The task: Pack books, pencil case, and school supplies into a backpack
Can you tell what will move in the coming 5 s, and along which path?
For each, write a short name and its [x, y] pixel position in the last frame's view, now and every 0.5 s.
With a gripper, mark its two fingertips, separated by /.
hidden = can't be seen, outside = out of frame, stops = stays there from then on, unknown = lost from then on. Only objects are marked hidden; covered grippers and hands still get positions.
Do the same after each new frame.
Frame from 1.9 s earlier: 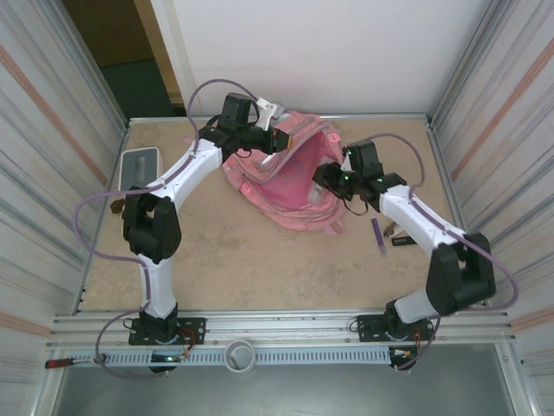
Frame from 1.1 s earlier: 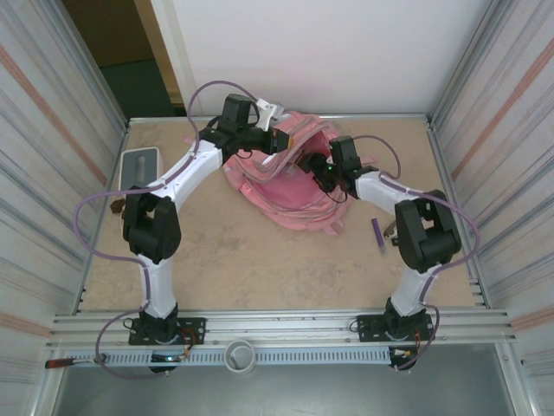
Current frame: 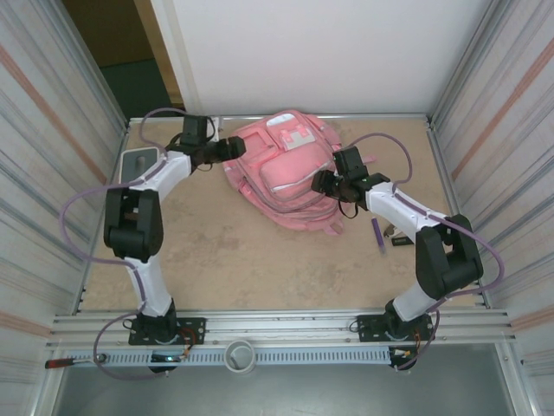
pink backpack: [287, 170] [287, 170] [284, 165] [265, 165] [260, 170] stops
robot's left gripper: [227, 150]/[244, 146] [242, 160]/[249, 157] [244, 181]/[246, 181] [273, 212]/[274, 212] [242, 192]/[255, 192] [210, 207]/[230, 204] [206, 208]/[224, 203] [217, 206]/[221, 205] stops
robot's right gripper: [318, 181]/[332, 186] [332, 186]/[342, 189] [325, 162]/[333, 165] [305, 137]/[320, 140] [316, 180]/[335, 180] [304, 191]/[324, 190] [300, 194]/[320, 193] [277, 209]/[294, 204] [269, 208]/[284, 205] [272, 205]/[281, 203] [276, 205]/[281, 204]

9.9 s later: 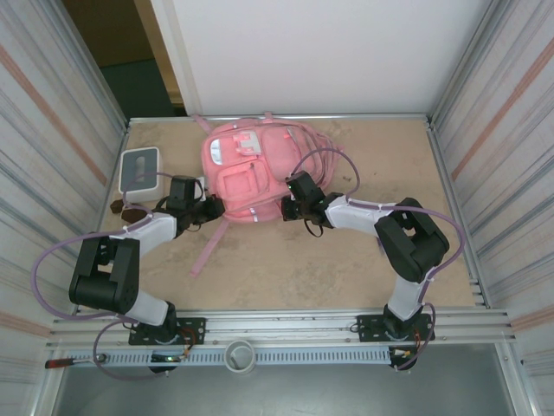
robot's left gripper: [223, 206]/[225, 205] [223, 205]/[225, 205] [223, 206]/[225, 205] [223, 206]/[225, 205] [224, 205]/[226, 205] [215, 204]/[216, 203] [196, 197]/[214, 194] [257, 195]/[274, 211] [269, 192]/[277, 201] [272, 196]/[273, 198] [266, 197]/[268, 199]
robot's right gripper: [285, 205]/[288, 205] [286, 204]/[290, 204] [283, 201]/[289, 200] [282, 202]/[290, 201] [287, 200]/[289, 200] [303, 200]/[305, 200] [300, 199]/[301, 199] [295, 198]/[297, 198] [296, 200]/[297, 200] [301, 196]/[302, 196] [295, 198]/[296, 198]

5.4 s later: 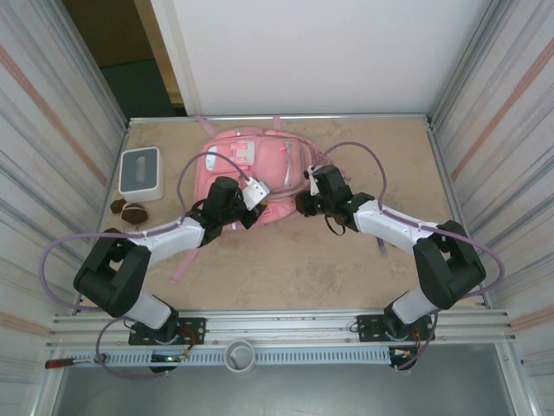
robot's left gripper: [265, 198]/[266, 200] [265, 198]/[266, 199] [265, 198]/[266, 200] [265, 198]/[266, 200] [264, 198]/[266, 200] [264, 198]/[265, 199] [262, 197]/[265, 200] [274, 185]/[285, 203] [287, 190]/[291, 198] [286, 196]/[287, 197] [273, 197]/[273, 198]
robot's right gripper: [298, 199]/[304, 198] [291, 209]/[302, 206] [291, 213]/[301, 209] [287, 206]/[295, 204] [289, 205]/[289, 204] [302, 202]/[302, 202] [309, 202]/[309, 202] [306, 205]/[306, 205] [306, 204]/[306, 204] [315, 201]/[315, 201] [313, 197]/[313, 197]

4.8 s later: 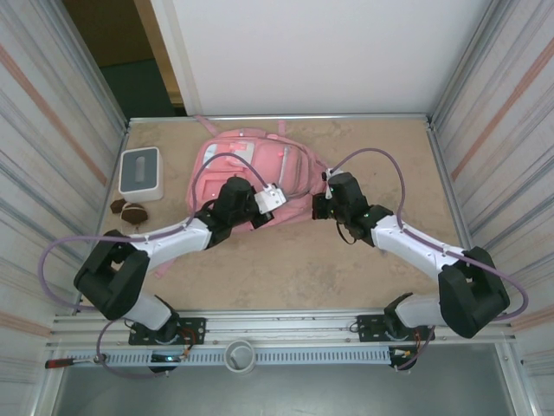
robot's left gripper: [278, 197]/[278, 198] [267, 193]/[275, 207] [286, 186]/[295, 206] [291, 197]/[292, 200] [278, 202]/[279, 205] [268, 204]/[270, 208] [277, 192]/[287, 211] [283, 200]/[290, 215] [286, 208]/[288, 212] stops
robot's right gripper: [317, 197]/[317, 197] [310, 196]/[310, 196] [308, 195]/[308, 195] [311, 198]/[311, 198] [313, 196]/[313, 196] [310, 191]/[310, 191] [309, 196]/[309, 196] [311, 197]/[311, 197] [308, 203]/[308, 203] [306, 204]/[307, 204] [304, 205]/[306, 205]

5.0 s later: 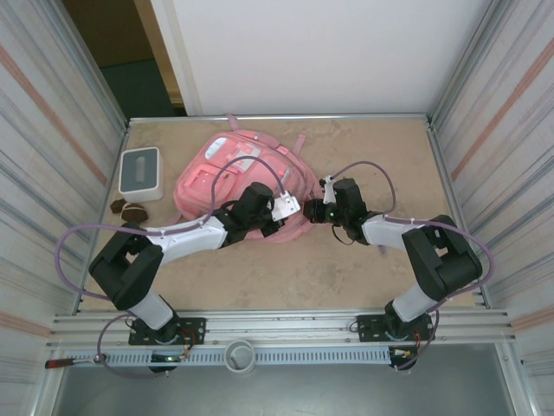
pink backpack: [248, 185] [248, 185] [248, 187] [249, 189] [249, 192] [249, 195] [249, 198] [251, 202] stops
robot's left gripper: [286, 208]/[288, 212] [286, 209]/[288, 212] [285, 209]/[287, 213] [276, 209]/[278, 213] [270, 203]/[281, 221] [285, 202]/[291, 213] [281, 210]/[281, 211] [257, 212]/[258, 213] [256, 201]/[265, 215] [283, 206]/[290, 222] [272, 213]/[273, 214]
robot's right gripper: [304, 205]/[306, 205] [302, 205]/[304, 205] [305, 204]/[305, 204] [313, 198]/[313, 198] [307, 196]/[307, 196] [303, 199]/[303, 199] [314, 196]/[314, 196] [309, 192]/[309, 192] [311, 187]/[311, 187] [306, 190]/[306, 190] [305, 194]/[305, 194]

